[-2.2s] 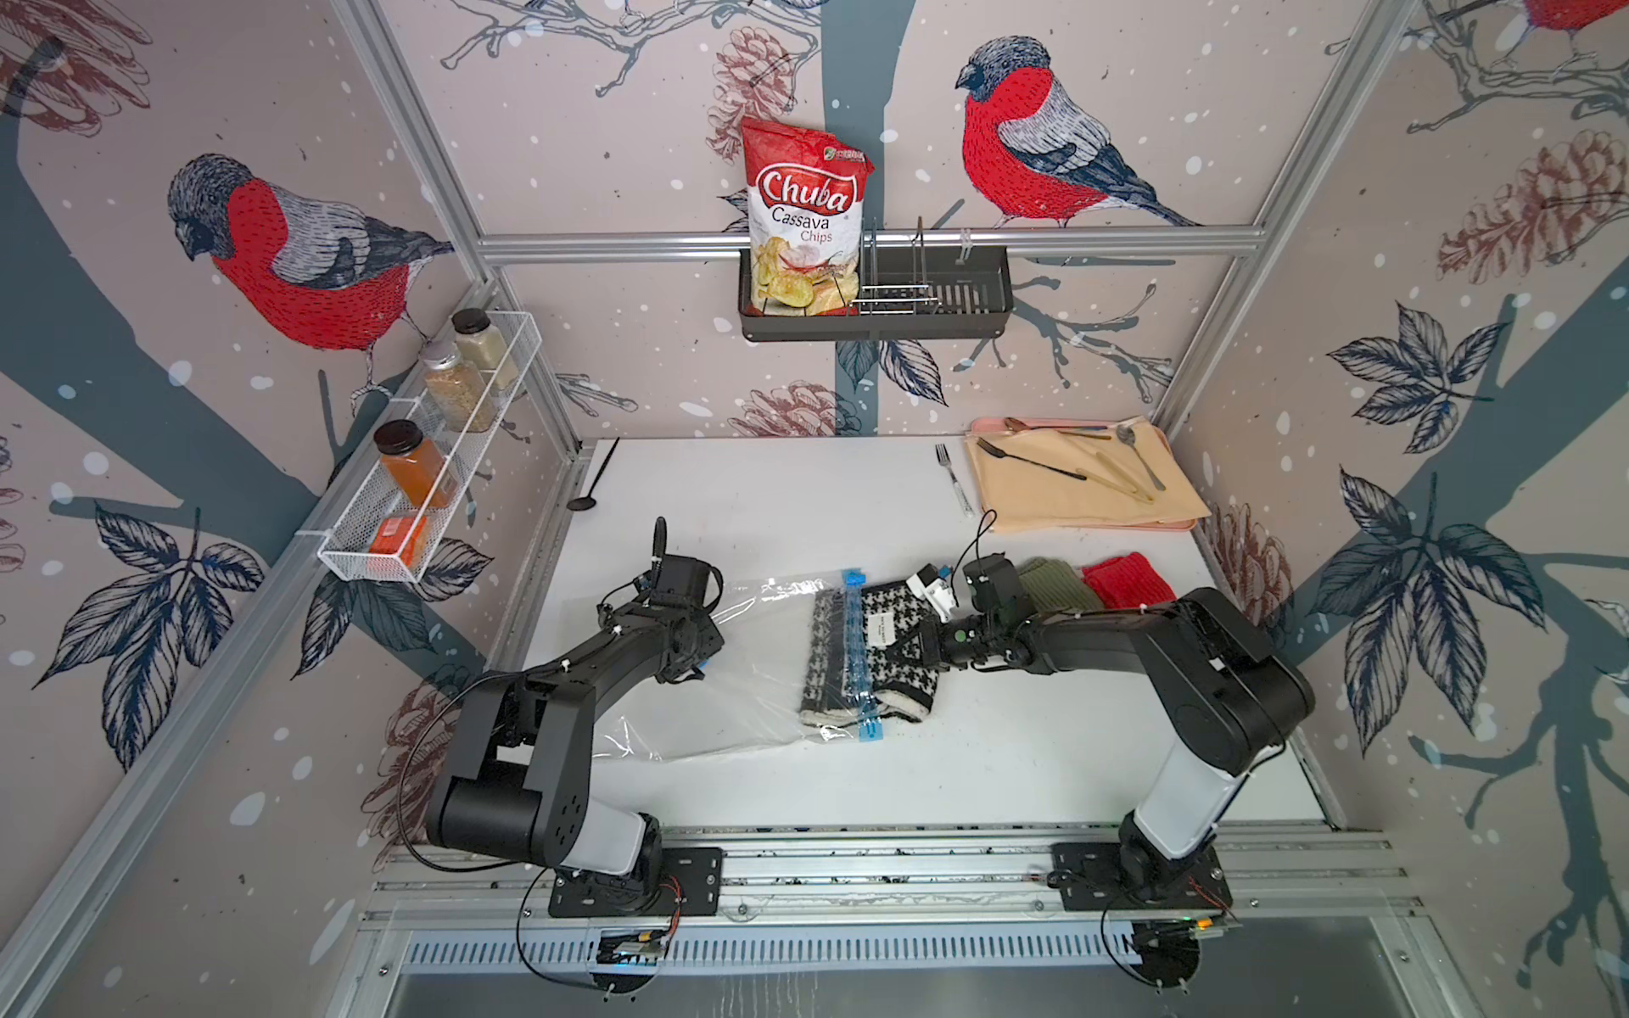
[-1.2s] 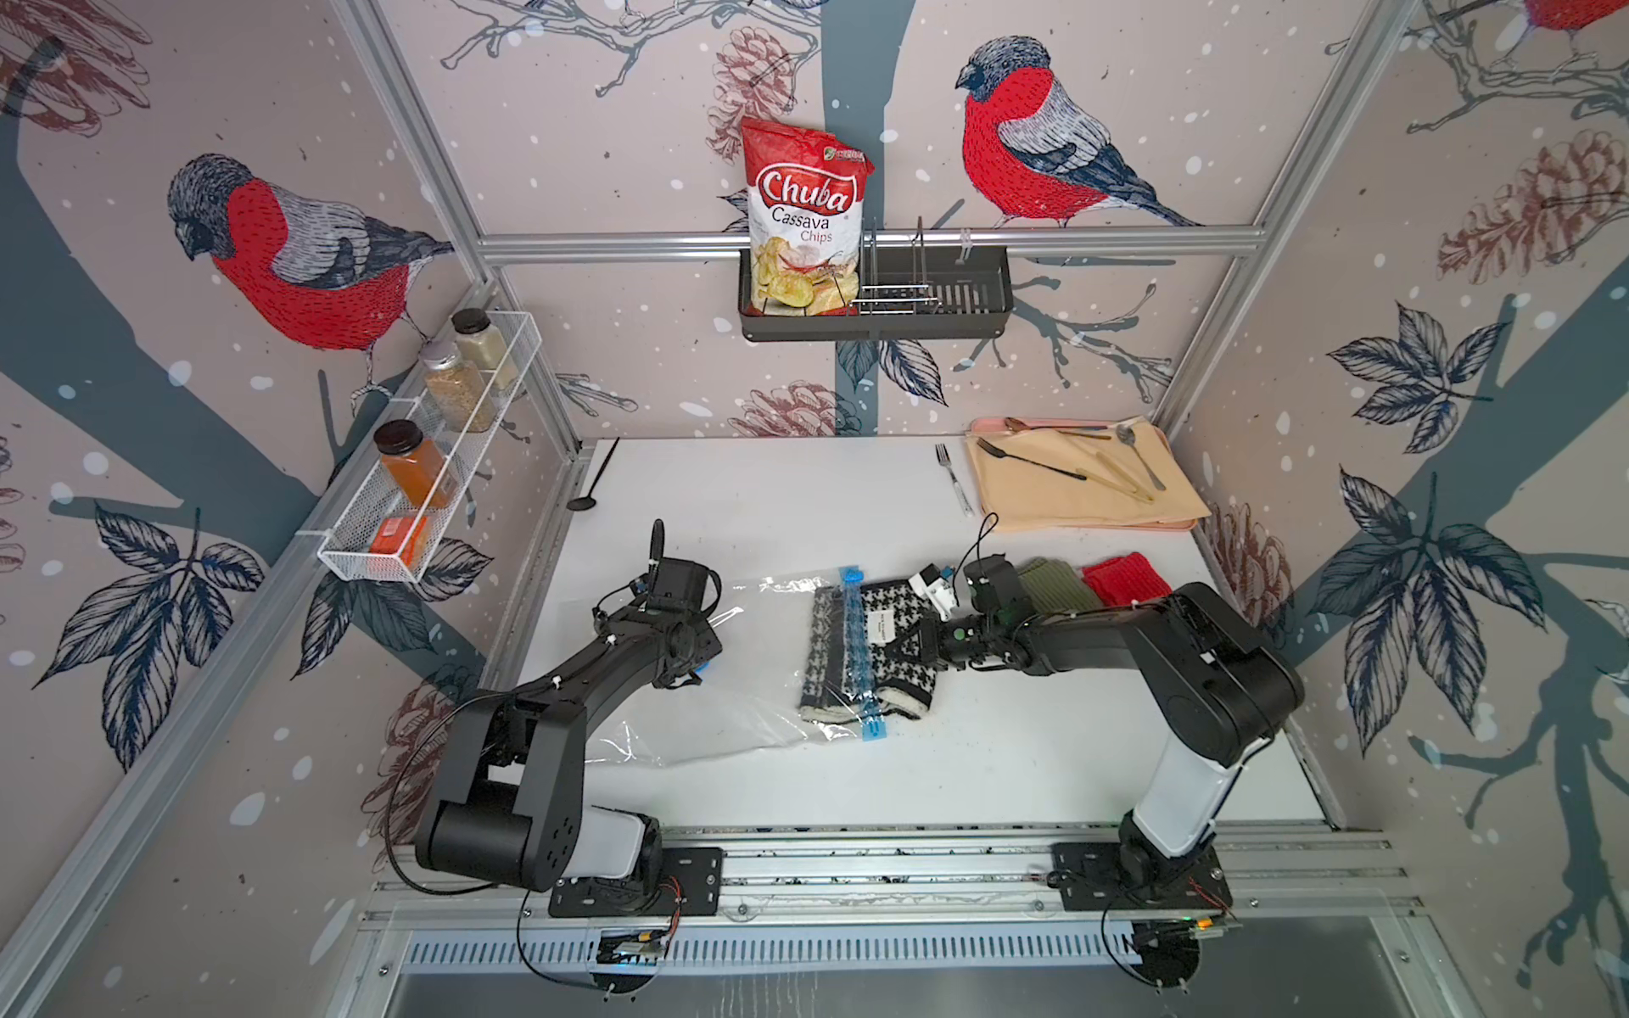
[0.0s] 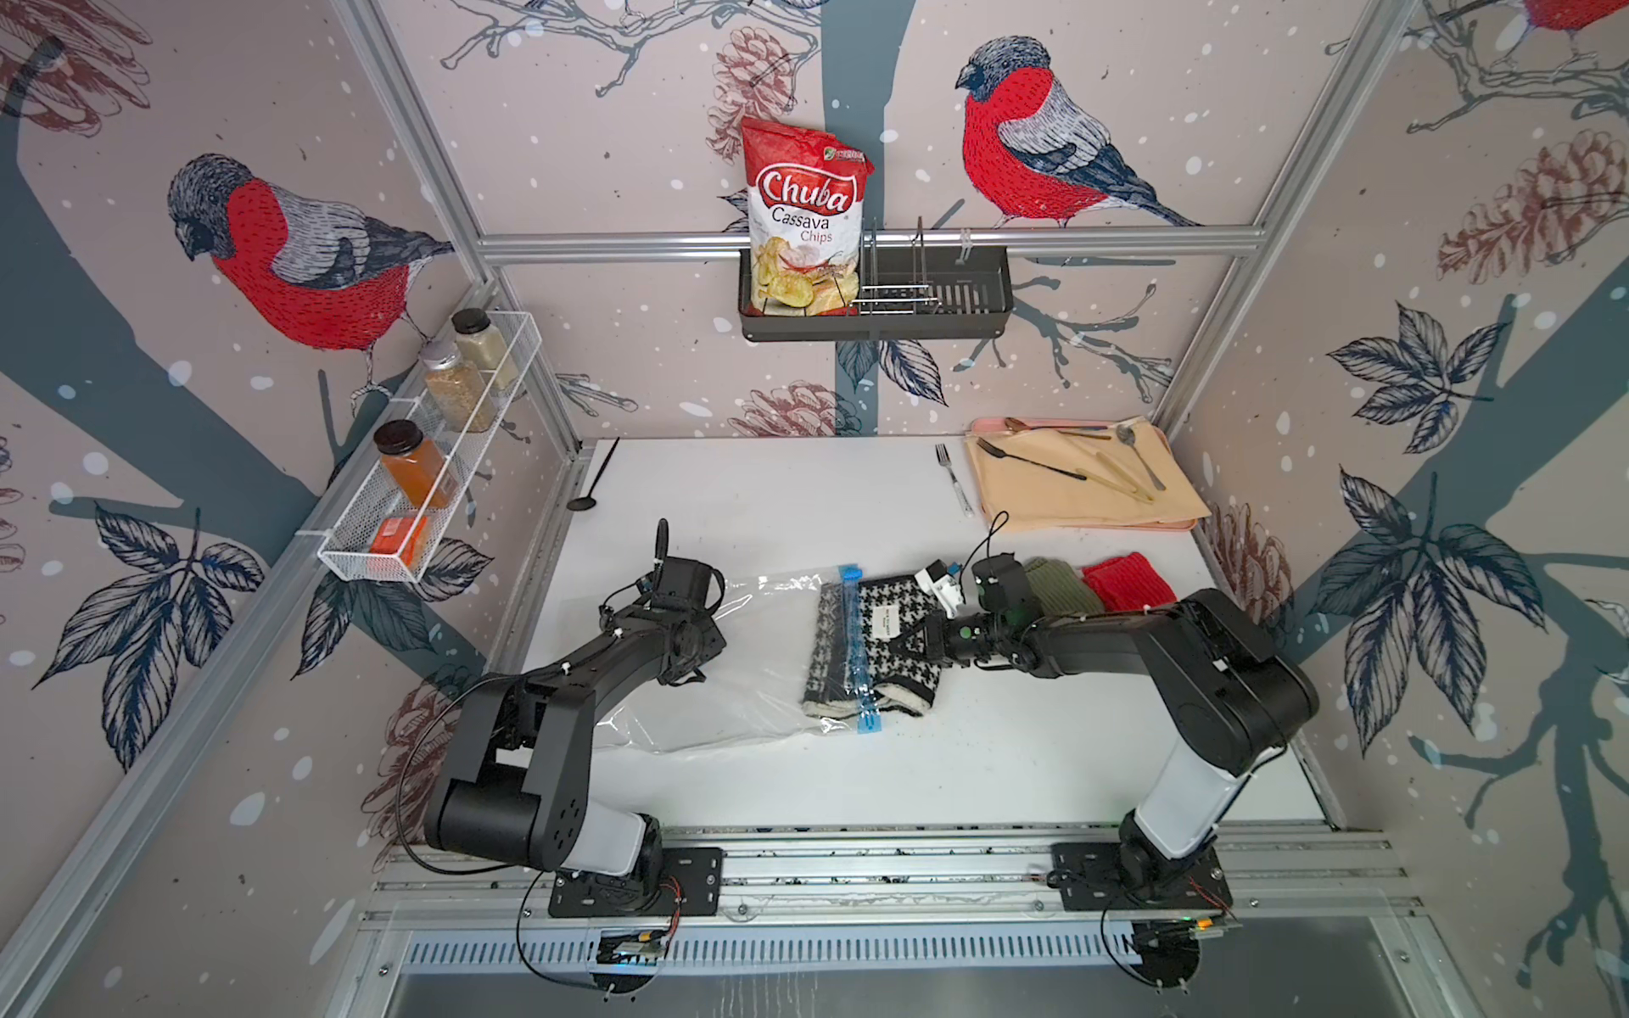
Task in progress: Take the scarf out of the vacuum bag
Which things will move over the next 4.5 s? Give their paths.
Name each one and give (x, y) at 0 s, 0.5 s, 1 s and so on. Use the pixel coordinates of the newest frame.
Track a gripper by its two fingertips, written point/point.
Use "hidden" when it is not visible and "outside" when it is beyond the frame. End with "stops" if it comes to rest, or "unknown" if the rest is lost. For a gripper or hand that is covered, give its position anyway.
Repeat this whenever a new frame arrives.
black-and-white patterned scarf: (873, 646) (873, 646) (865, 646) (868, 646) (887, 644) (919, 644) (940, 645) stops
robot's left gripper: (684, 656)/(704, 644) (681, 656)/(702, 643) (676, 655)/(697, 642) (677, 654)/(696, 641) (677, 653)/(696, 640) (668, 652)/(688, 640) (660, 629)/(716, 597) (611, 609)/(673, 575) (591, 593)/(662, 575) (621, 587)/(685, 579)
robot's right gripper: (890, 647)/(893, 647) (890, 649)/(892, 650) (883, 651)/(885, 652) (885, 648)/(887, 649) (905, 640)/(908, 641) (941, 656)/(945, 657) (960, 596)/(1013, 610) (1111, 583)/(1180, 613) (1089, 574)/(1157, 593) (1102, 567)/(1169, 589)

